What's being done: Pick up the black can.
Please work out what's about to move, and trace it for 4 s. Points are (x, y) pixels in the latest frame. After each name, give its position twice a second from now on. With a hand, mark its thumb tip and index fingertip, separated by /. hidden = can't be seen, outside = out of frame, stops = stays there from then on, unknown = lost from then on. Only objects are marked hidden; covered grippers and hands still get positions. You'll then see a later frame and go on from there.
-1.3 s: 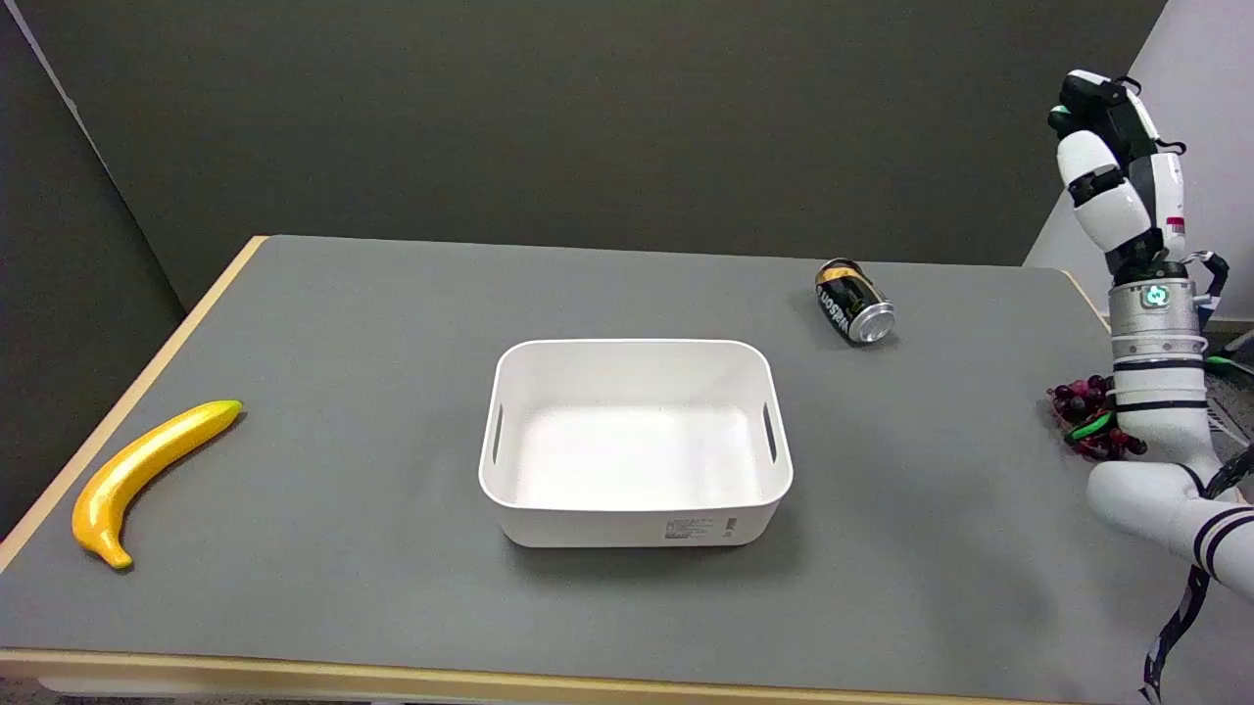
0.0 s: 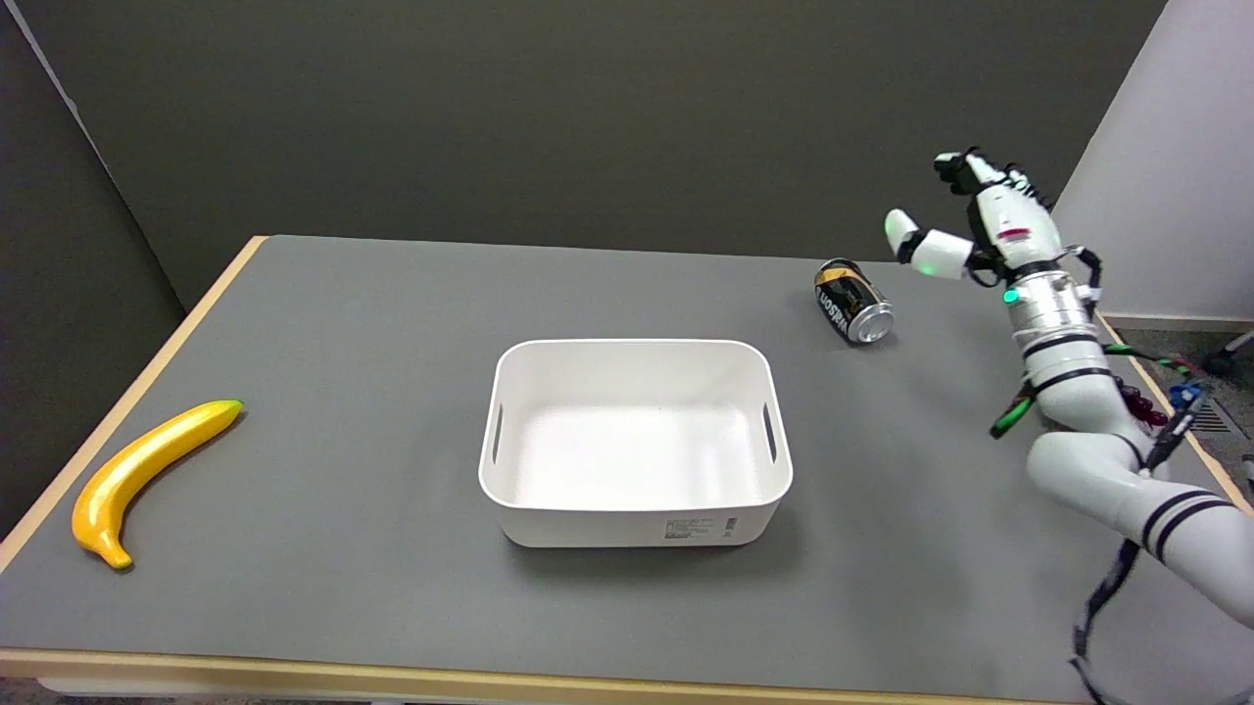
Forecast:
white five-fingered robot hand: (893, 217)/(940, 164) (846, 254)/(898, 205) (816, 285)/(872, 241) (817, 296)/(874, 258) (820, 297)/(879, 262) (821, 303)/(879, 275) (817, 305)/(871, 279) (816, 300)/(863, 266) (817, 292)/(860, 251)

